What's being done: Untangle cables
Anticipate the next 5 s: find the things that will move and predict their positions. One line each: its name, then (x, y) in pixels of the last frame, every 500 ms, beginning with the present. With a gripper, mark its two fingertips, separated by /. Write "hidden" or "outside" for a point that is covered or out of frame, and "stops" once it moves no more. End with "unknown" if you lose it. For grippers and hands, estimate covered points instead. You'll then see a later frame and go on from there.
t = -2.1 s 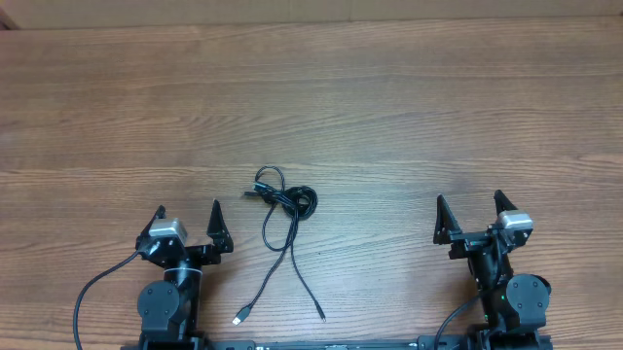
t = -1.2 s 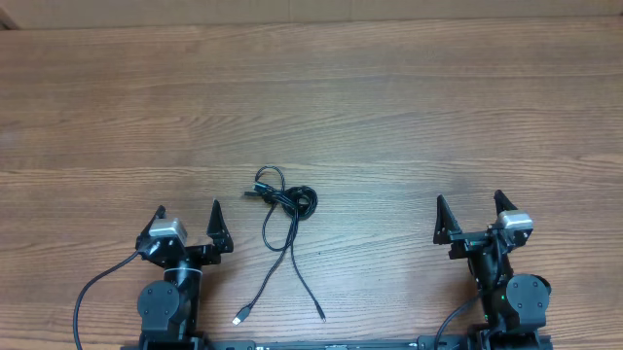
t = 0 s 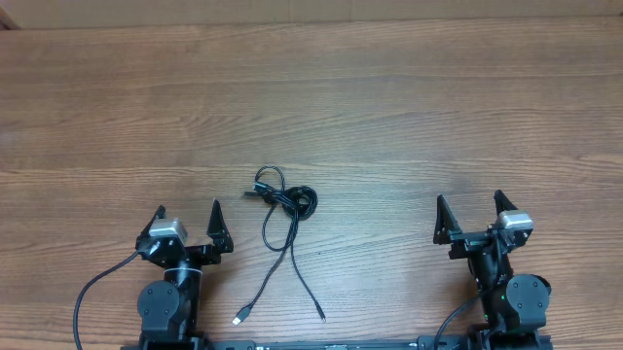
robot's left gripper: (166, 208)/(215, 202) (165, 216)/(217, 212) (174, 219)/(227, 221) (195, 209)/(244, 213) (195, 209)/(245, 215) (198, 215)/(246, 219) (199, 215)/(247, 219) (199, 215)/(247, 219) (199, 215)/(247, 220) (201, 218)/(248, 222) (203, 220)/(250, 224)

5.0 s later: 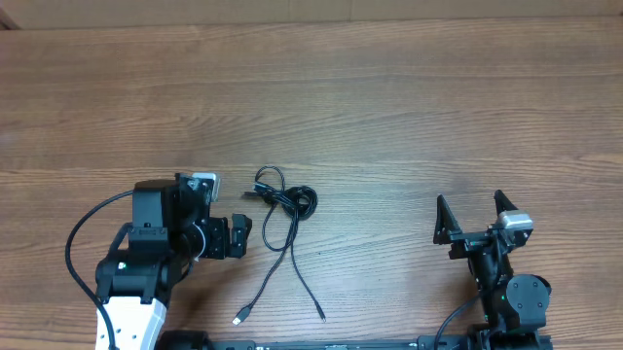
tangled black cables: (286, 216) (286, 216) (286, 216) (286, 216) (286, 216) (288, 216) (295, 217) (300, 215) (305, 212) stops
robot's left gripper: (203, 220)/(250, 224) (203, 221)/(250, 224) (221, 211)/(264, 218) (246, 213)/(287, 219) (242, 228)/(285, 230) (257, 210)/(298, 225) (258, 192)/(290, 204) (270, 185)/(290, 194) (288, 186)/(289, 187) (277, 179)/(316, 176) (284, 193)/(324, 171)

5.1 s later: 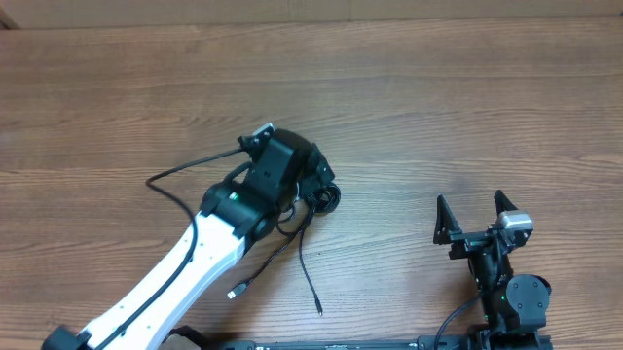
tangled black cables: (306, 211) (306, 211) (305, 212) (302, 213) (293, 205) (292, 193) (316, 171) (384, 170) (400, 170) (399, 175) (398, 183)
robot's left gripper: (284, 184)/(323, 160) (287, 187)/(318, 166) (297, 187)/(305, 181) (293, 197)/(293, 196) (272, 182)/(272, 182) (268, 178)/(269, 178) (295, 159)/(295, 159) (357, 161)/(358, 160) (377, 168)/(377, 167) (374, 167)/(374, 167) (356, 156)/(357, 155)
robot's right gripper: (442, 197)/(493, 192) (442, 197)/(493, 192) (442, 197)/(493, 192) (442, 197)/(493, 192) (442, 197)/(493, 193) (420, 205)/(454, 205) (396, 197)/(412, 175) (391, 197)/(403, 187) (406, 188)/(407, 188) (414, 195)/(416, 195) (416, 199)/(418, 199)

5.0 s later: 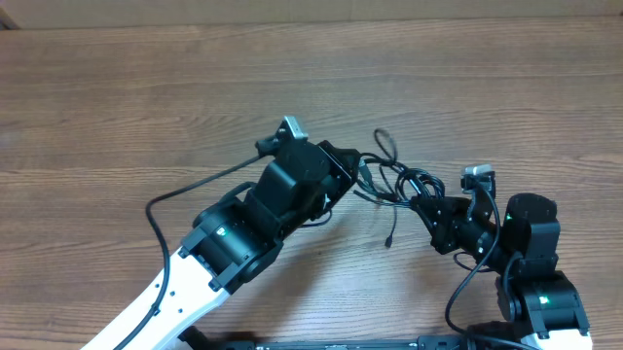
tangled black cables: (398, 183) (398, 166) (393, 173) (387, 179) (387, 181) (385, 184) (372, 194) (366, 203) (360, 225) (362, 225) (361, 216)
robot's left gripper: (356, 156)/(357, 155) (299, 182)/(340, 170) (331, 164)/(360, 142) (328, 149)/(354, 127) (297, 171)/(327, 159) (295, 169)/(331, 154) (271, 183)/(310, 179) (236, 163)/(279, 153) (320, 171)/(353, 211) (320, 181)/(343, 215) (232, 174)/(267, 172)
robot's right gripper: (416, 199)/(418, 199) (416, 186)/(418, 186) (402, 186)/(403, 185) (398, 190)/(399, 190) (409, 198)/(410, 198) (402, 192)/(403, 191) (390, 205)/(391, 203) (391, 203)/(392, 202) (386, 227)/(386, 226) (388, 232)/(387, 230) (388, 233)/(388, 231)

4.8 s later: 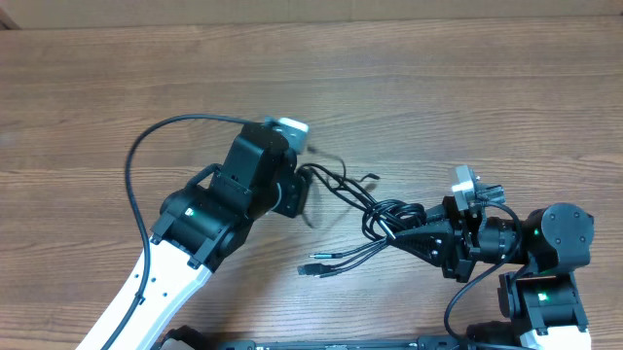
tangled black cables: (366, 222) (354, 208) (352, 201) (354, 214) (353, 227) (350, 239) (339, 216) (319, 205) (350, 229) (364, 248) (370, 252)
robot's left gripper: (283, 166)/(312, 177) (209, 172)/(250, 163) (169, 184)/(220, 156) (284, 175)/(326, 207) (333, 173)/(359, 222) (359, 215)/(360, 216) (344, 193)/(344, 194) (314, 194)/(314, 194) (352, 222)/(352, 222) (361, 236)/(361, 236) (380, 253)/(379, 255)
robot's right gripper: (388, 233)/(388, 231) (384, 224)/(384, 222) (378, 201)/(378, 200) (380, 220)/(380, 218) (374, 226)/(374, 225) (373, 226)/(372, 225) (366, 207)/(372, 192) (396, 196)/(425, 202) (414, 214)/(455, 198) (397, 259)/(412, 206) (405, 242)/(405, 241)

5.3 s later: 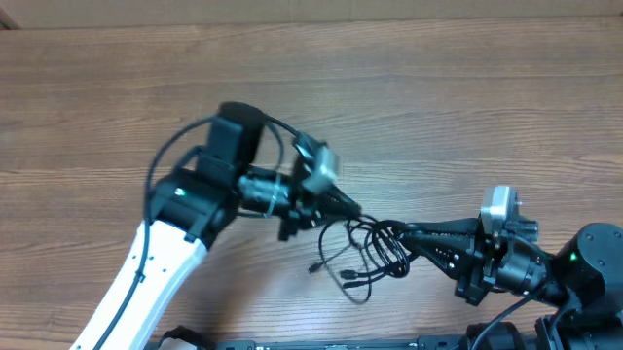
tangled black cables: (374, 252) (376, 248) (376, 254) (375, 252) (370, 216) (371, 205) (376, 206) (383, 209) (389, 214) (386, 207) (385, 203)
robot's left gripper: (360, 213)/(360, 217) (352, 171)/(348, 218) (389, 180)/(378, 244) (404, 205)/(401, 228) (373, 157)/(373, 157) (405, 187)/(405, 187) (402, 185)/(402, 185) (396, 166)/(396, 166) (412, 181)/(412, 182) (420, 179)/(420, 180) (414, 224)/(414, 224)
robot's right gripper: (407, 230)/(407, 229) (410, 221)/(410, 221) (407, 230)/(407, 230) (408, 225)/(408, 225) (406, 227)/(427, 205) (434, 194)/(455, 188) (427, 201)/(444, 195) (417, 213)/(435, 203) (423, 192)/(441, 184) (414, 161)/(432, 159) (457, 125)/(482, 130)

